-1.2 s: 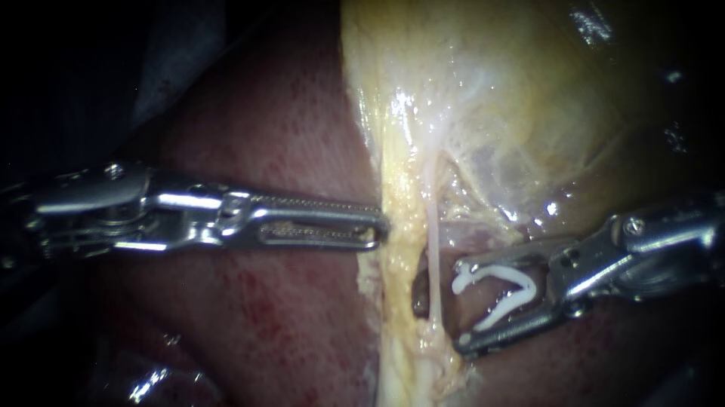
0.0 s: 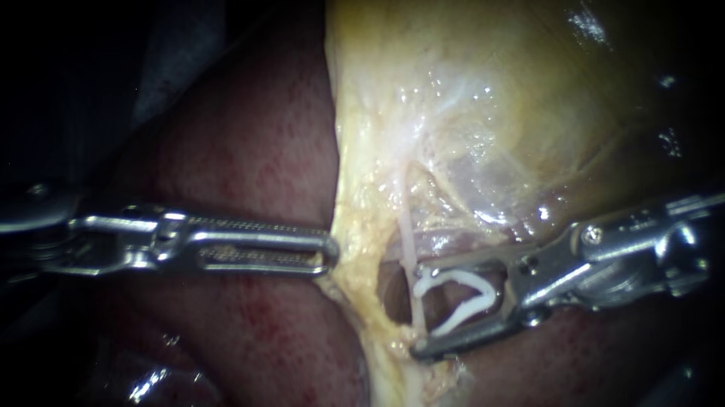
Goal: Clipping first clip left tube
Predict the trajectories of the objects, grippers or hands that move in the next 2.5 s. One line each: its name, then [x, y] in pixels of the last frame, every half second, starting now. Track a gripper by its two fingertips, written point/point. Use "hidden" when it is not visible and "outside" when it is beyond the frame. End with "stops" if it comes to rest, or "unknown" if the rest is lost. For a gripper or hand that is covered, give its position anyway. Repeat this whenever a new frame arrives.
white surgical clip: [455, 303] [425, 312] [399, 324] [384, 332] [374, 334] [365, 337]
right gripper: [418, 271]/[413, 352] [392, 283]/[384, 362] [371, 295]/[360, 372] [358, 309]/[346, 372] [346, 323]/[338, 364] [334, 337]/[330, 356]

